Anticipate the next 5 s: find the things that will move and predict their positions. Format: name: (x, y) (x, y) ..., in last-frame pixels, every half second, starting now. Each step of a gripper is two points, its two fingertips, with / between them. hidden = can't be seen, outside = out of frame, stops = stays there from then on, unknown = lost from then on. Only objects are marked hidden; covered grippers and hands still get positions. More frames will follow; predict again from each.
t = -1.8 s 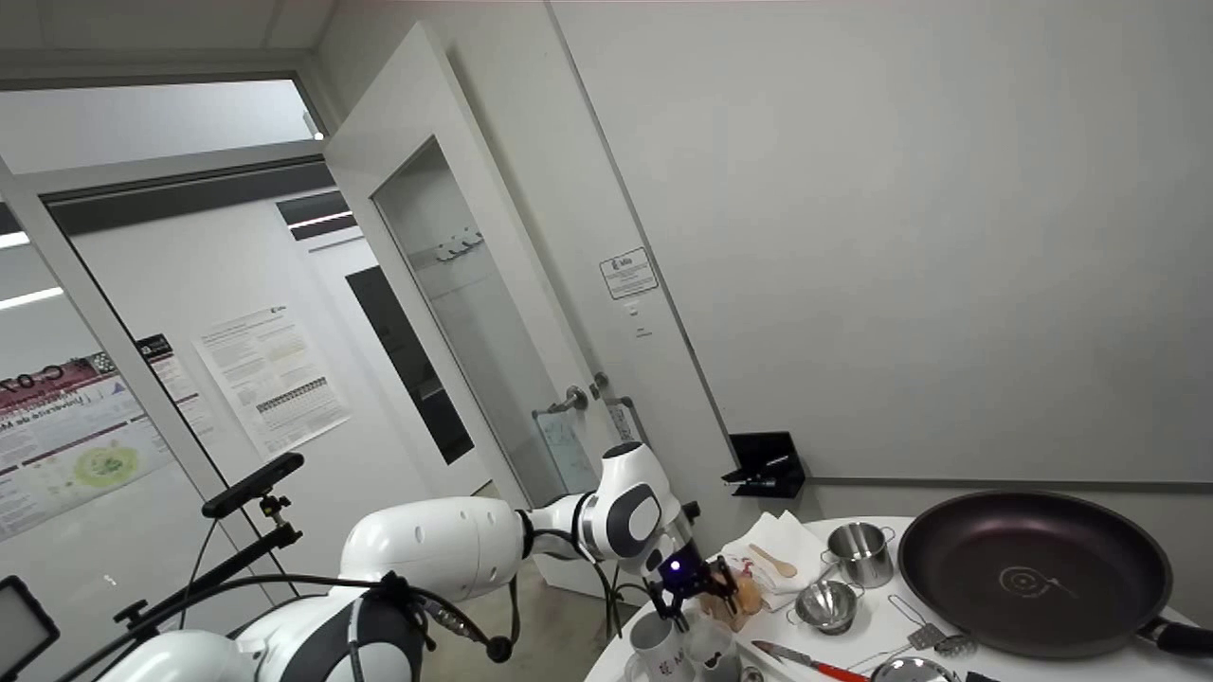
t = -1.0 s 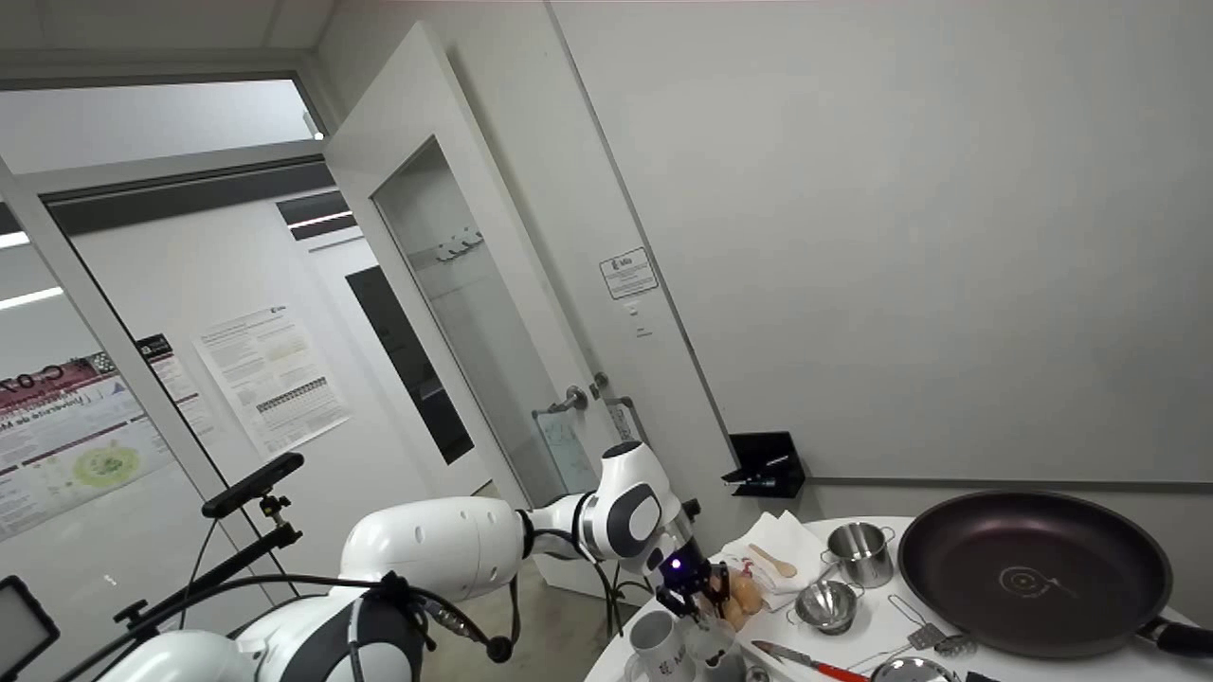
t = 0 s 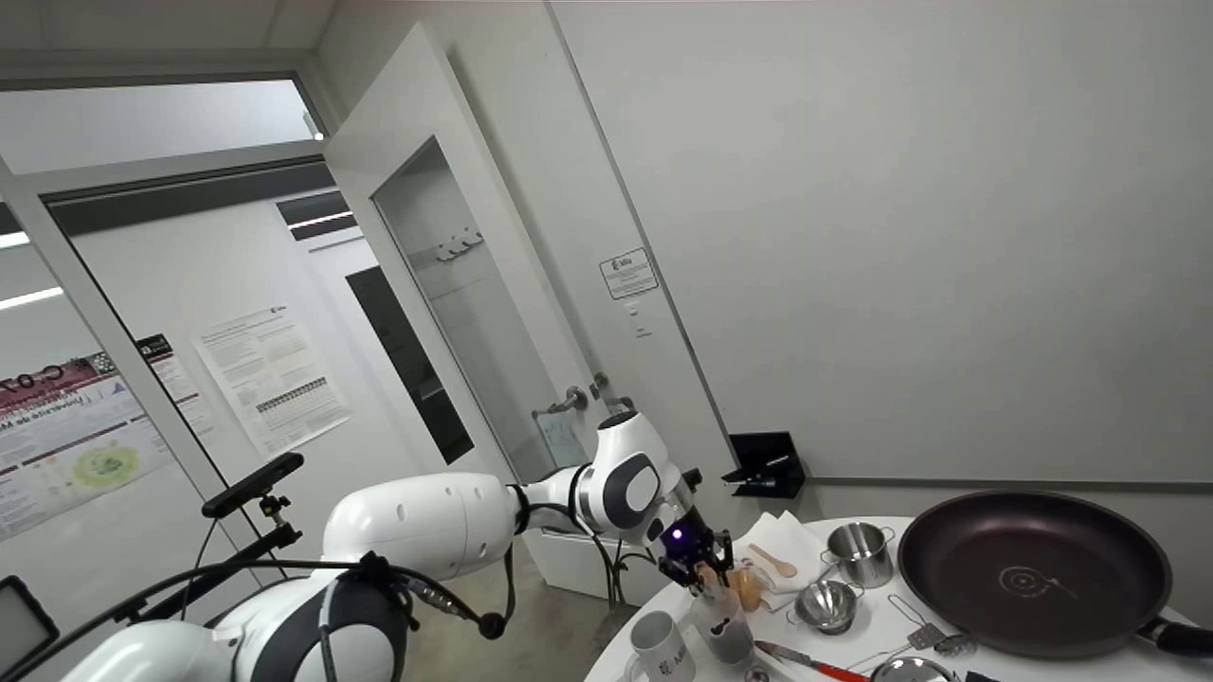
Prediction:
clear plastic cup: (722, 625) (729, 642) (724, 655) (705, 662) (677, 665) (648, 668) (630, 665) (628, 663) (626, 666) (616, 666) (610, 663)
gripper: (714, 598)/(727, 592) (724, 619)/(738, 614) (718, 631)/(732, 626) (705, 633)/(719, 628) (678, 620)/(692, 614) (645, 643)/(659, 637) (624, 635)/(638, 631) (625, 629)/(640, 627) (623, 639)/(638, 636) (595, 635)/(610, 628) (597, 637)/(612, 631)

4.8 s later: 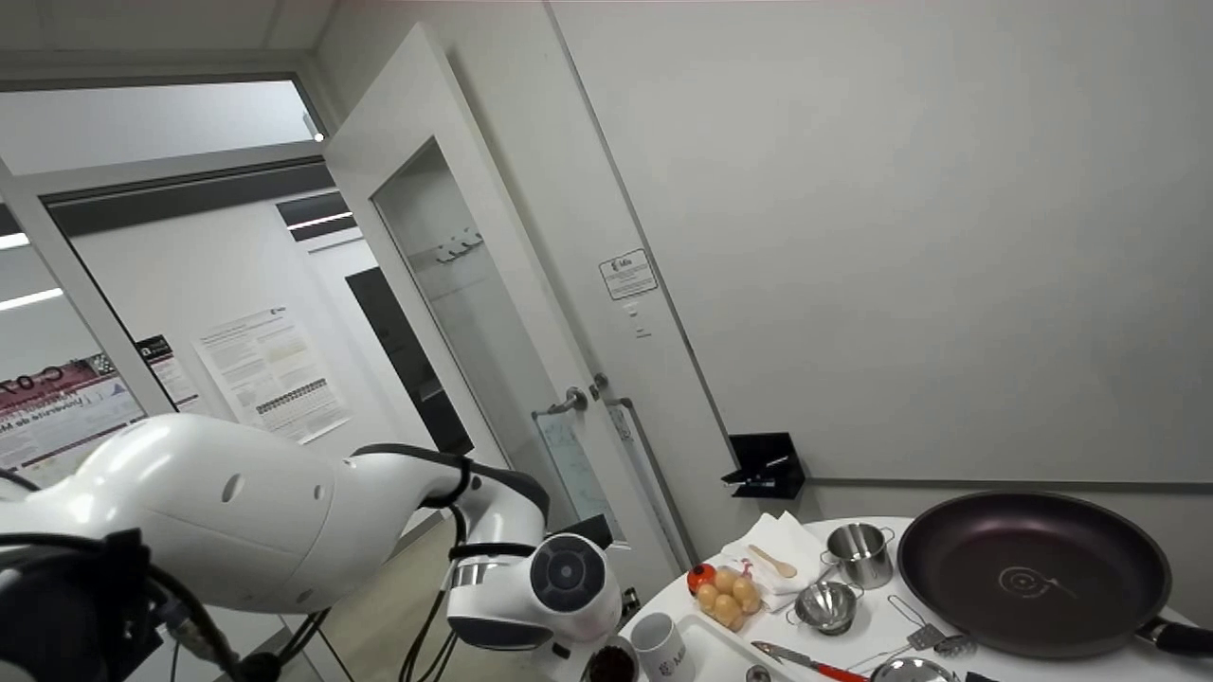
gripper: (594, 629)/(609, 623) (592, 652)/(608, 647) (574, 657)/(590, 651) (573, 649)/(590, 643) (565, 637)/(582, 631) (563, 631)/(579, 624) (560, 629)/(576, 621) (558, 629)/(574, 620) (554, 625)/(570, 616) stops

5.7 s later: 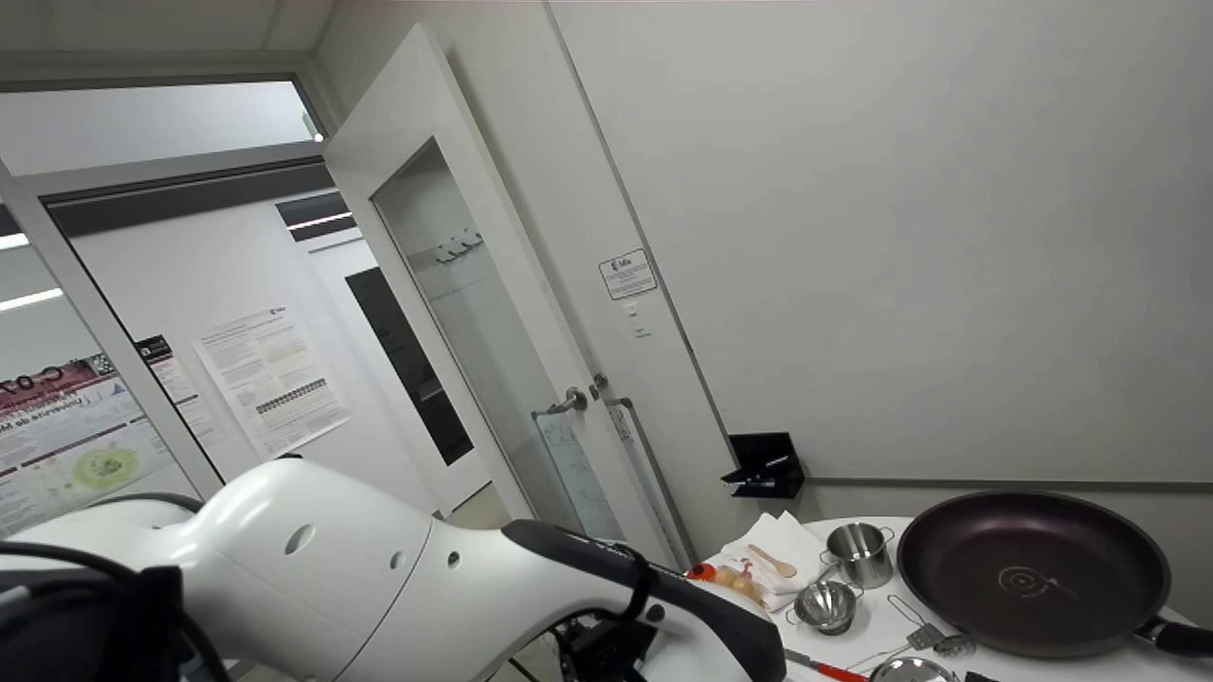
gripper: (562, 616)/(578, 607) (575, 625)/(591, 617) (578, 642)/(594, 636) (595, 662)/(610, 655) (617, 670)/(633, 663) (629, 671)/(644, 663) (635, 669)/(650, 660) (655, 646)/(669, 636) (692, 647)/(706, 637) (708, 655)/(722, 646) (690, 667)/(704, 658)

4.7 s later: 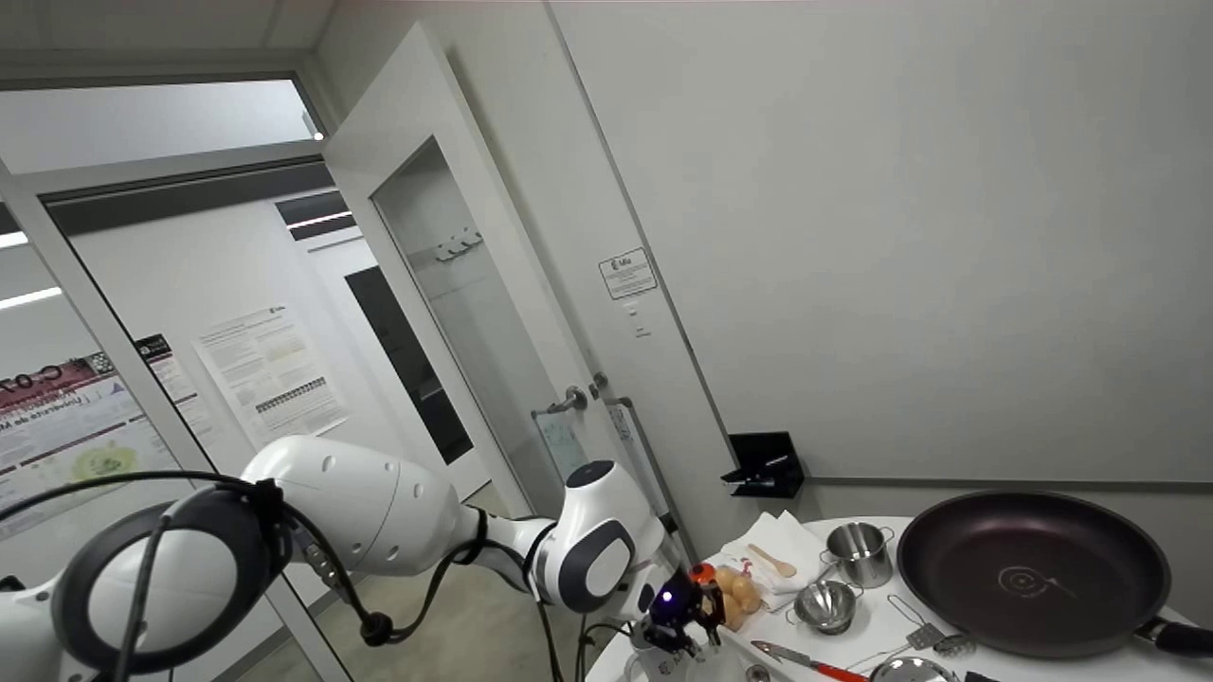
gripper: (704, 658)/(717, 649) (683, 676)/(697, 667) outside/(708, 667) outside/(715, 658) (673, 647)/(722, 617) (699, 643)/(754, 623) (750, 666)/(812, 660) outside/(808, 680) outside outside outside

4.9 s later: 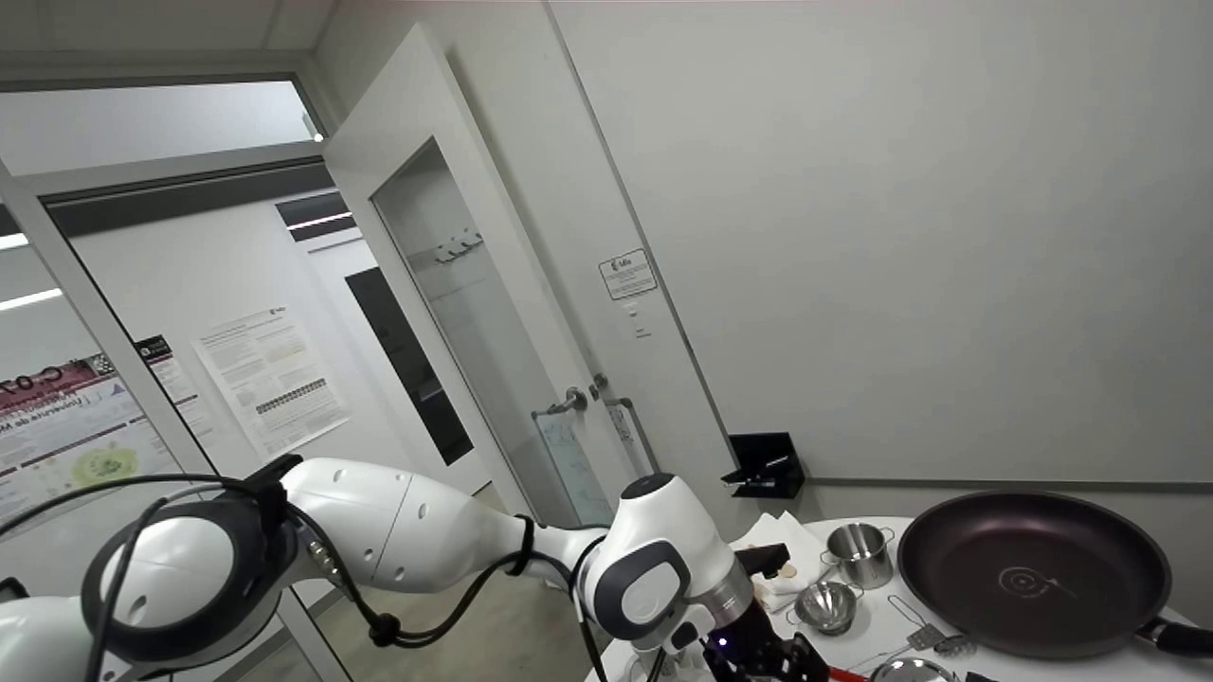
red cup: hidden hidden hidden hidden hidden hidden (732, 671) (704, 659) (675, 661) (654, 663) (637, 651)
gripper: outside outside outside outside outside outside (743, 652)/(752, 650) (707, 624)/(714, 620) (676, 631)/(683, 628) (667, 639)/(676, 638) (647, 614)/(655, 612)

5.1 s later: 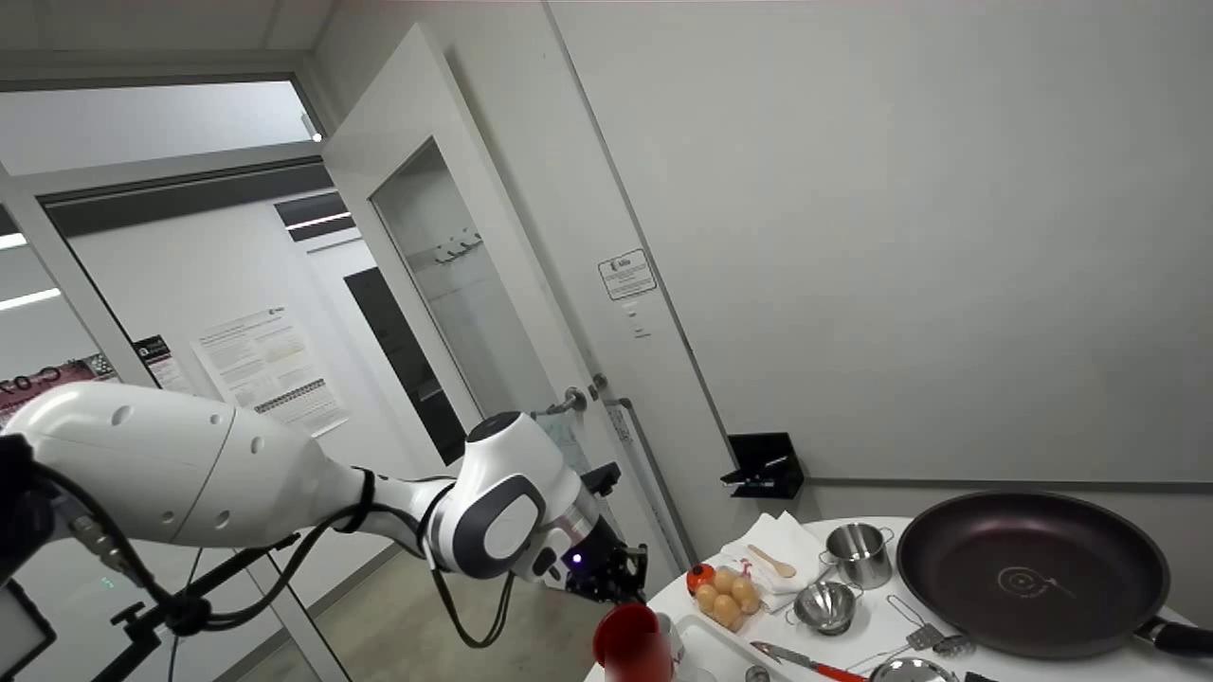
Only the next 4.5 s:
red cup: (633, 648) (602, 648) (573, 650) (563, 665) hidden (519, 674) (528, 666) (537, 659) (531, 659) (525, 661)
gripper: (636, 608)/(644, 605) (592, 606)/(601, 603) (571, 612)/(580, 610) (552, 641)/(561, 639) (528, 664)/(537, 663) (517, 656)/(526, 654) (534, 631)/(542, 629) (551, 623)/(559, 621) (543, 624)/(551, 621) (535, 625)/(543, 623)

